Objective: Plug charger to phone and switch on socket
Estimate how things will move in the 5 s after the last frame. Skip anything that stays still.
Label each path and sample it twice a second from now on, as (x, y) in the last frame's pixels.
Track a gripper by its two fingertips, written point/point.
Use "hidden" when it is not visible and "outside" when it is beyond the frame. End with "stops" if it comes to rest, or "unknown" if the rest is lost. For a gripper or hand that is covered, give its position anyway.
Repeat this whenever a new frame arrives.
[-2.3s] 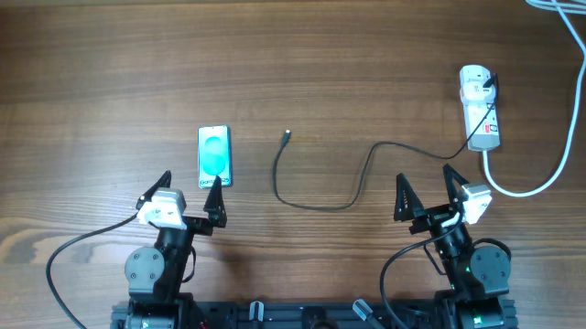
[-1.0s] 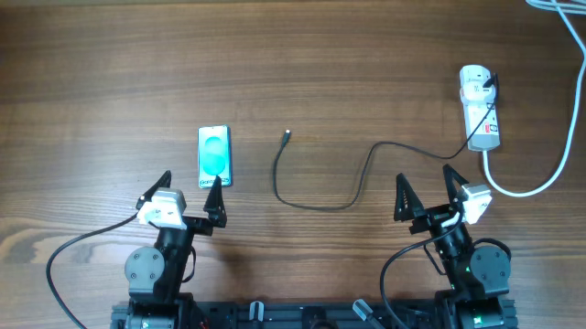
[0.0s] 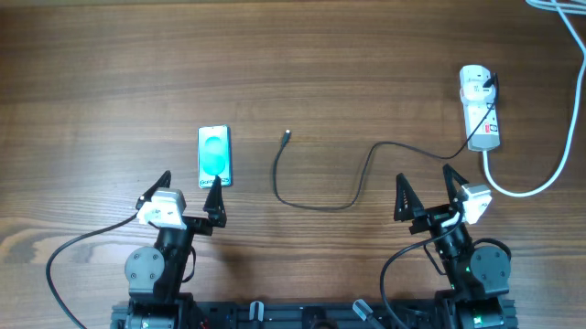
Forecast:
robot's left gripper: (170, 172)/(217, 177) (169, 172)/(217, 177) (168, 163)/(216, 167) (164, 109)/(213, 107) (177, 103)/(222, 97) (189, 135)/(230, 126) (193, 150)/(233, 145) (197, 154)/(236, 151) (197, 156)/(235, 150) (200, 155)/(230, 151) (197, 144)/(228, 139)

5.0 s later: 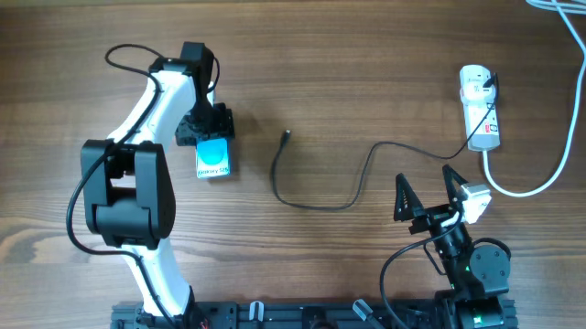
blue-screen smartphone: (211, 145) (236, 145) (283, 122) (288, 113) (288, 108) (285, 109) (271, 124) (267, 125) (263, 127) (268, 123) (278, 116)
robot's left gripper: (197, 144)/(228, 139) (225, 145)/(253, 134) (277, 131)/(285, 104) (285, 121)/(287, 88) (285, 119)/(286, 86) (285, 120)/(287, 87) (268, 139)/(277, 111) (260, 140)/(269, 114) stops
robot's right gripper: (400, 175)/(443, 166) (400, 175)/(443, 166) (400, 175)/(443, 166) (400, 175)/(443, 166) (400, 175)/(443, 166) (403, 173)/(446, 166) (373, 163)/(409, 152) (311, 121)/(326, 124) (282, 125)/(298, 132) (267, 128)/(275, 130) (272, 129)/(273, 129)

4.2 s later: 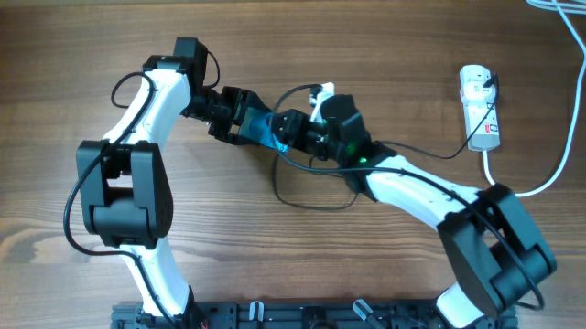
blue-screen smartphone: (262, 128) (272, 120) (282, 112) (292, 86) (302, 71) (311, 56) (306, 55) (296, 57) (271, 65) (222, 81) (189, 91)
robot's left gripper: (259, 140)/(269, 114) (259, 140)/(269, 114) (257, 147)/(271, 105) (275, 96)/(286, 69) (289, 81)/(294, 61) (294, 82)/(301, 59) (295, 63)/(299, 47) (296, 57)/(297, 54) (296, 55)/(296, 55) (236, 83)/(237, 83) (190, 90)/(190, 89)
robot's right gripper: (268, 121)/(281, 126) (272, 129)/(273, 129) (275, 127)/(276, 127) (298, 84)/(298, 85) (360, 68)/(360, 69) (317, 60)/(317, 61) (299, 67)/(299, 68) (295, 68)/(295, 69) (296, 69)/(295, 89) (309, 107)/(339, 124) (281, 119)/(306, 121)

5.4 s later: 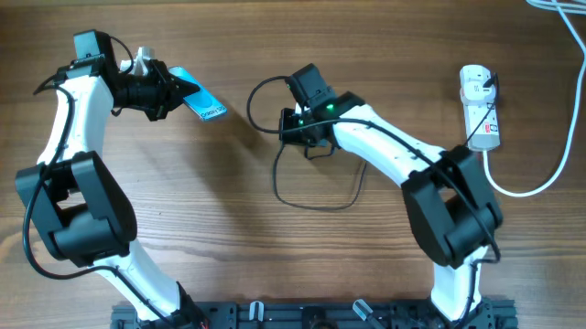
blue-screen smartphone: (196, 93) (196, 93) (196, 93) (196, 93) (196, 94) (197, 93) (206, 90) (225, 84) (241, 82) (252, 86) (259, 89)
black charger cable: (367, 163) (366, 163) (373, 167) (377, 171) (376, 172) (371, 166) (366, 158) (364, 161) (364, 163) (367, 163) (369, 165)
robot's left gripper: (198, 90)/(198, 90) (198, 90)/(198, 90) (198, 90)/(198, 90) (198, 90)/(198, 90) (198, 91)/(198, 90) (198, 91)/(199, 91) (207, 84)/(207, 83) (226, 71)/(226, 71) (257, 78)/(257, 77) (263, 81)/(263, 80) (270, 83)/(270, 83)
robot's right gripper: (283, 134)/(291, 135) (279, 137)/(286, 138) (295, 132)/(295, 132) (295, 140)/(295, 140) (290, 154)/(296, 154) (283, 148)/(283, 148) (258, 129)/(258, 129) (269, 139)/(270, 138) (268, 150)/(268, 150) (270, 152)/(270, 152) (282, 153)/(282, 153)

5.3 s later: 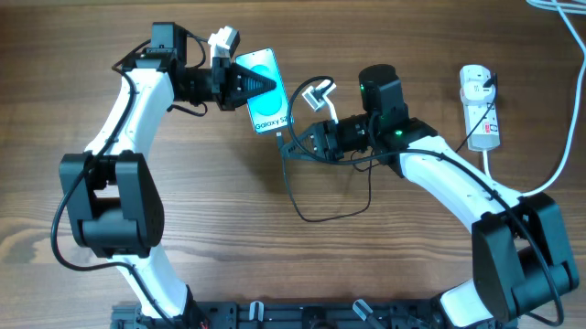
blue-screen smartphone: (264, 90) (264, 91) (265, 93) (268, 95) (270, 95) (270, 95) (271, 95) stops
robot's left gripper: (273, 84)/(273, 84) (280, 87)/(280, 87) (275, 88)/(275, 88) (277, 89)/(277, 89) (277, 89)/(277, 88) (280, 90)/(280, 90) (280, 90)/(280, 90) (281, 90)/(281, 90) (286, 91)/(286, 91) stops

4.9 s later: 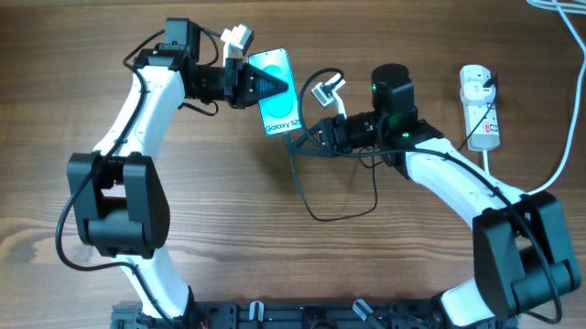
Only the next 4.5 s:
blue-screen smartphone: (276, 91) (272, 101) (264, 121) (264, 131) stops
robot's left gripper: (286, 88)/(286, 88) (283, 92)/(283, 92) (271, 124)/(271, 124) (271, 122)/(271, 122) (268, 131)/(275, 128) (257, 132)/(272, 126) (225, 123)/(245, 118) (188, 73)/(234, 65) stops
robot's right gripper: (290, 146)/(290, 146) (294, 130)/(296, 131) (303, 137)/(321, 144) (296, 143)/(318, 148) (297, 143)/(319, 148) (294, 143)/(322, 149) (304, 152)/(320, 155) (376, 113)/(376, 113) (505, 101)/(505, 101) (505, 108)/(506, 108)

